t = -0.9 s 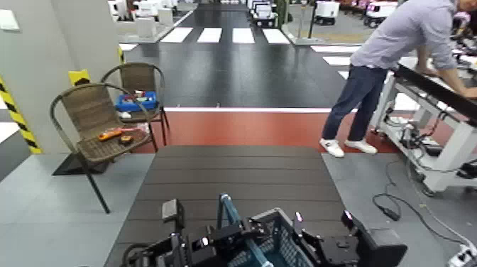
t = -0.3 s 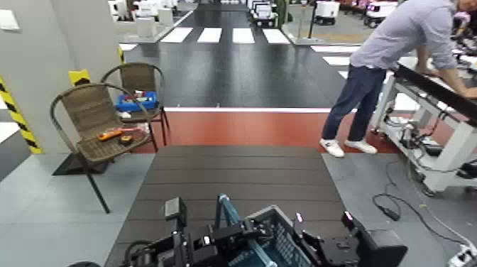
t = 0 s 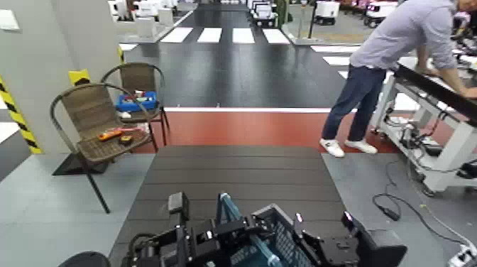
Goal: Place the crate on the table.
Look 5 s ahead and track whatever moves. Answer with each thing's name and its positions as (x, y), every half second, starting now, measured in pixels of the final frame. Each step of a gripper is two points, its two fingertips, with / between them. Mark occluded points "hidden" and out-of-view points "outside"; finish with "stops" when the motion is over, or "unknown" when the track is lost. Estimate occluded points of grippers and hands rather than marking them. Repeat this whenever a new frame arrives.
blue-grey plastic crate with handle: (248, 255) (252, 248) (251, 241) (252, 232) stops
left gripper: (269, 225)/(267, 230) (272, 217)/(270, 222) (277, 204)/(275, 209) (279, 196)/(277, 201) (278, 193)/(276, 198) (275, 192)/(272, 199) (270, 187)/(266, 202) (261, 183)/(255, 202) (235, 180)/(232, 195) (213, 182)/(208, 193) (194, 196)/(170, 197)
right gripper: (297, 216)/(346, 214) (296, 216)/(344, 214) (294, 214)/(341, 213) (292, 212)/(340, 211) (291, 210)/(338, 210) (290, 210)/(337, 210) (290, 211)/(336, 210) (290, 211)/(336, 211) (291, 213)/(338, 212) (294, 213)/(341, 212) (298, 213)/(344, 213)

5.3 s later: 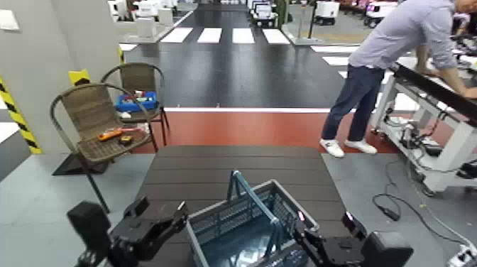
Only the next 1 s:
left gripper: (183, 206)/(145, 201) (169, 222)/(123, 220) (155, 239)/(101, 239)

